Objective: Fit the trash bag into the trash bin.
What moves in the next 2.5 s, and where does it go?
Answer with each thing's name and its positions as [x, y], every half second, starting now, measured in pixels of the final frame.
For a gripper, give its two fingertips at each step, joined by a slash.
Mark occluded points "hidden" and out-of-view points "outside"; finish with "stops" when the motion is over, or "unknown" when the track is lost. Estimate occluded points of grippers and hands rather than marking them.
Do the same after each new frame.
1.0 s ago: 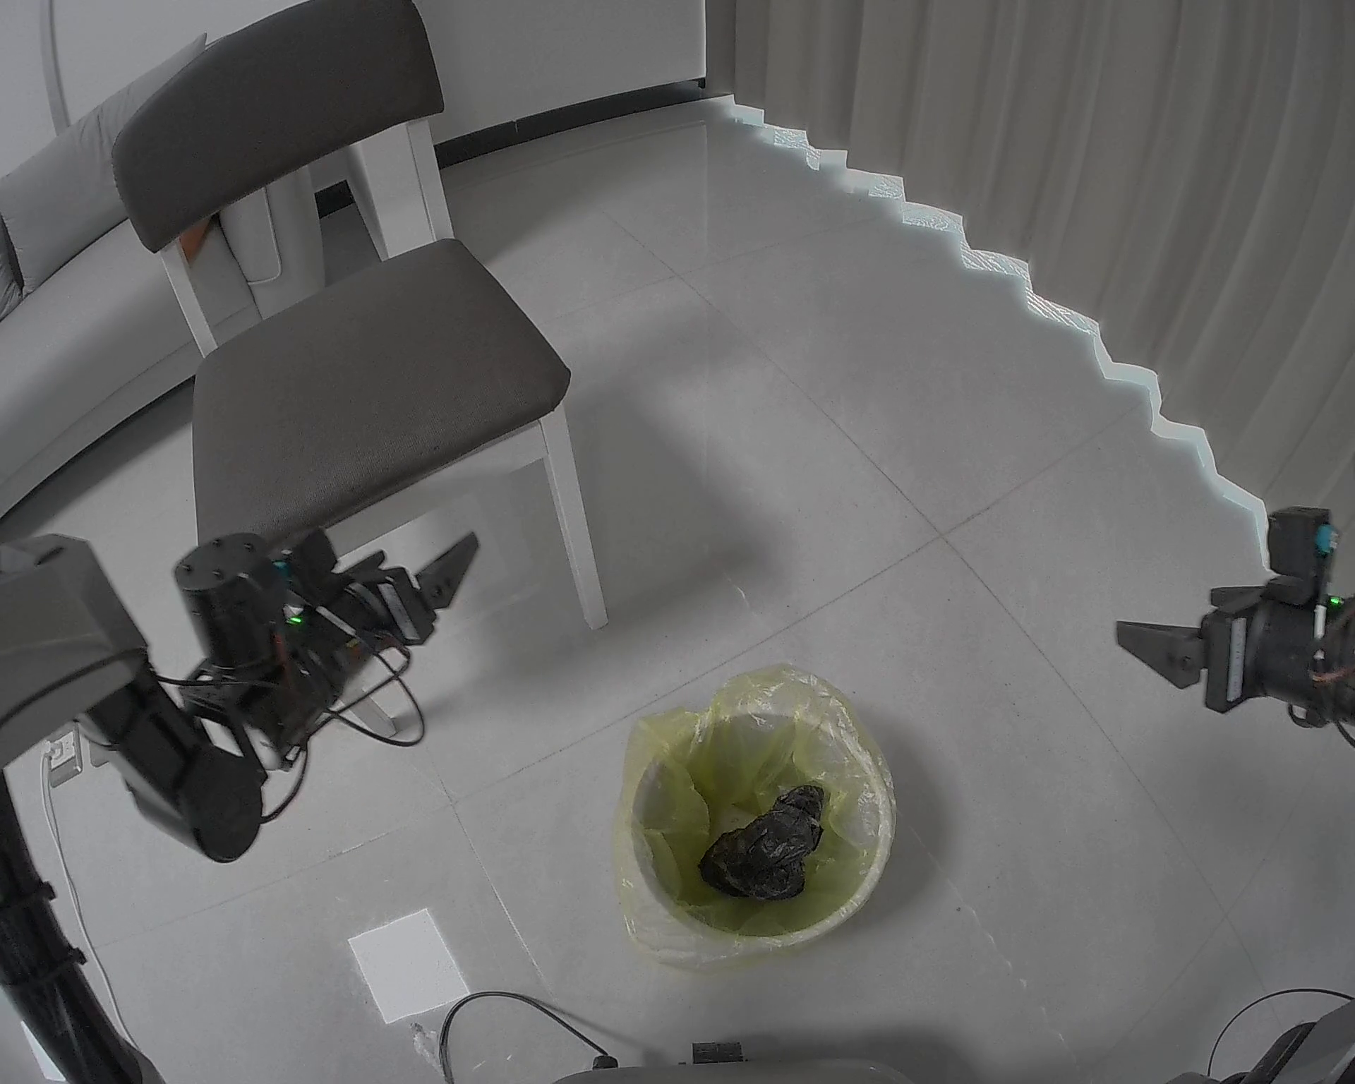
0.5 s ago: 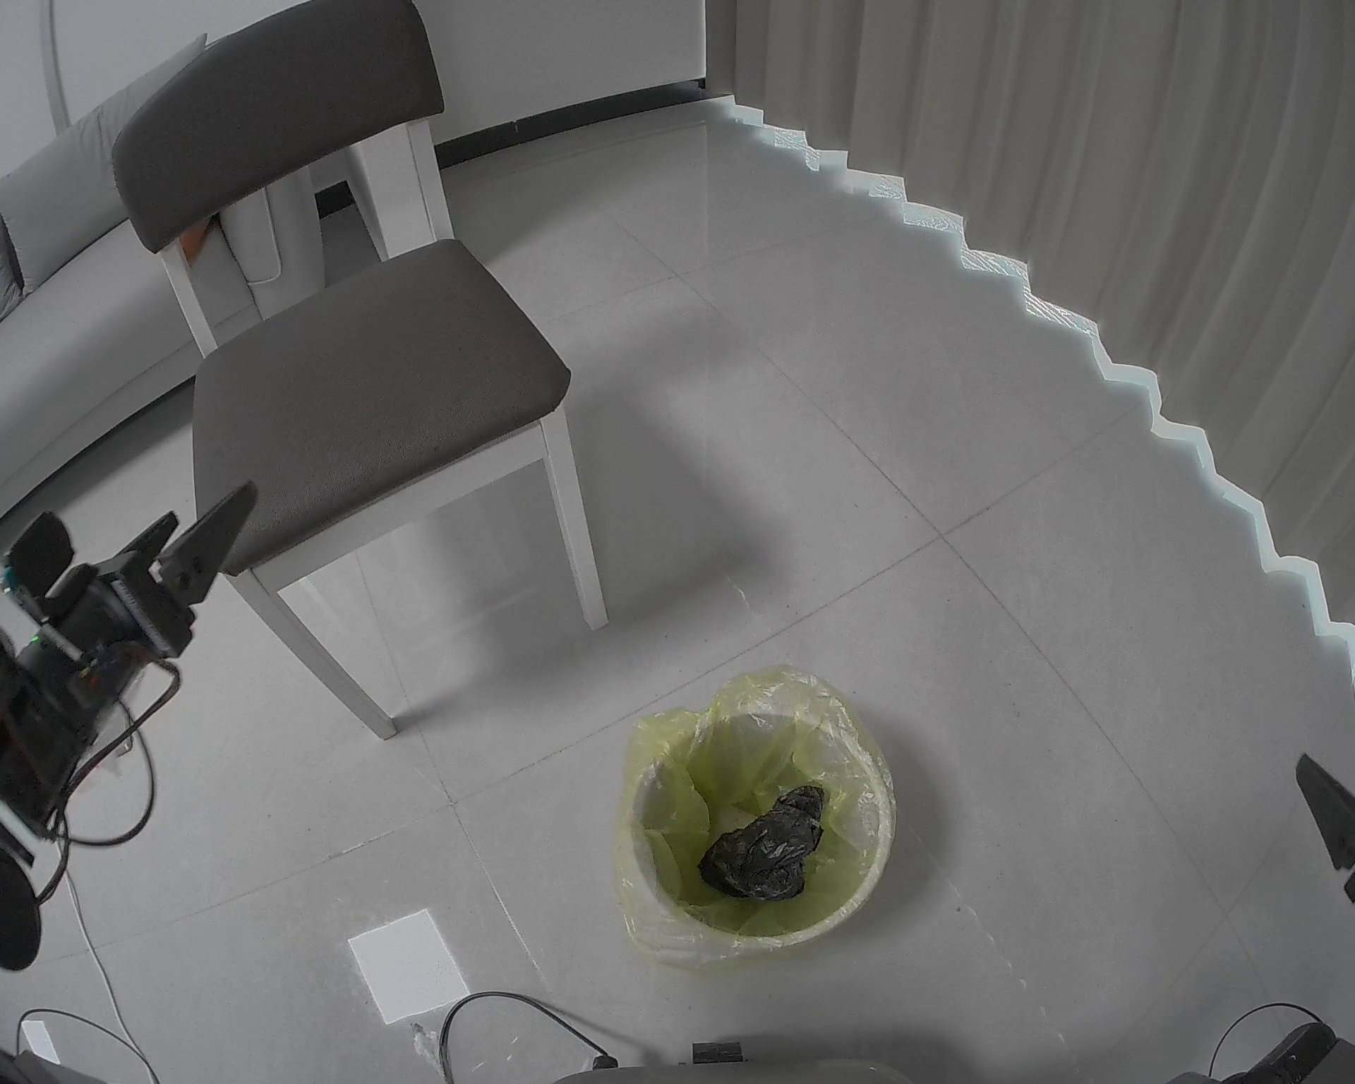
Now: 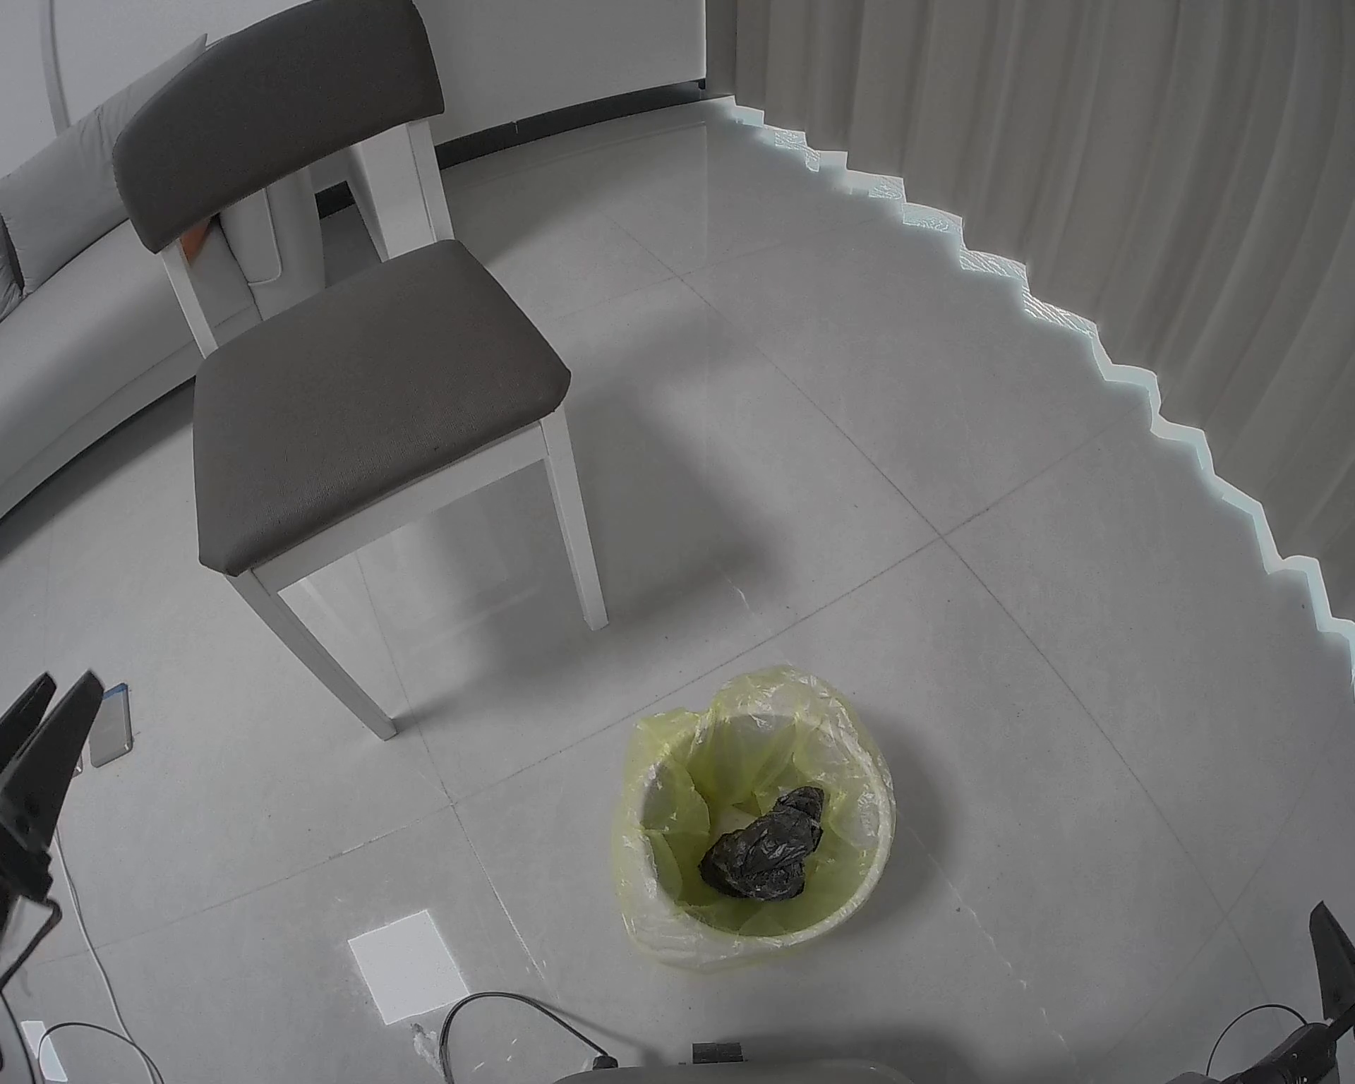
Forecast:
robot's left gripper: [55, 687]/[102, 696] [7, 822]/[49, 892] outside/[61, 873] [31, 890]/[120, 919] [71, 915]/[166, 959] [69, 909]/[167, 958]
robot's right gripper: [1324, 899]/outside [1267, 965]/[1328, 895] [1294, 894]/outside [1282, 904]/outside [1287, 899]/outside [1285, 900]/outside

